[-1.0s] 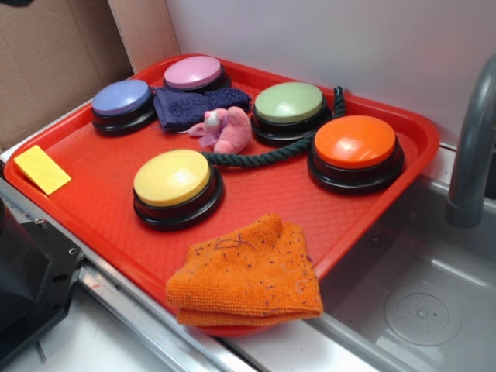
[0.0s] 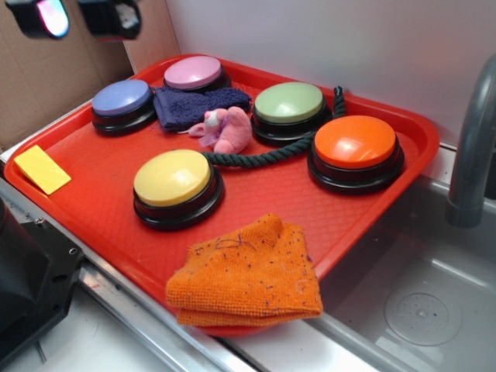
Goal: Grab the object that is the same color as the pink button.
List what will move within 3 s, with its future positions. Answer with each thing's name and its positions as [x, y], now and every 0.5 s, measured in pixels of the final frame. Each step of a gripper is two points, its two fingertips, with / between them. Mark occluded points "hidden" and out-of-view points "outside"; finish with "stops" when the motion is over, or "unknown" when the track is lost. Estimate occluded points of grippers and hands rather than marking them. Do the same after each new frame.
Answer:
robot's right gripper: [66, 43]/[122, 42] [119, 91]/[181, 73] [160, 118]/[209, 95] [184, 133]/[226, 108] [202, 151]/[246, 127] [213, 155]/[241, 141] [202, 135]/[229, 126]

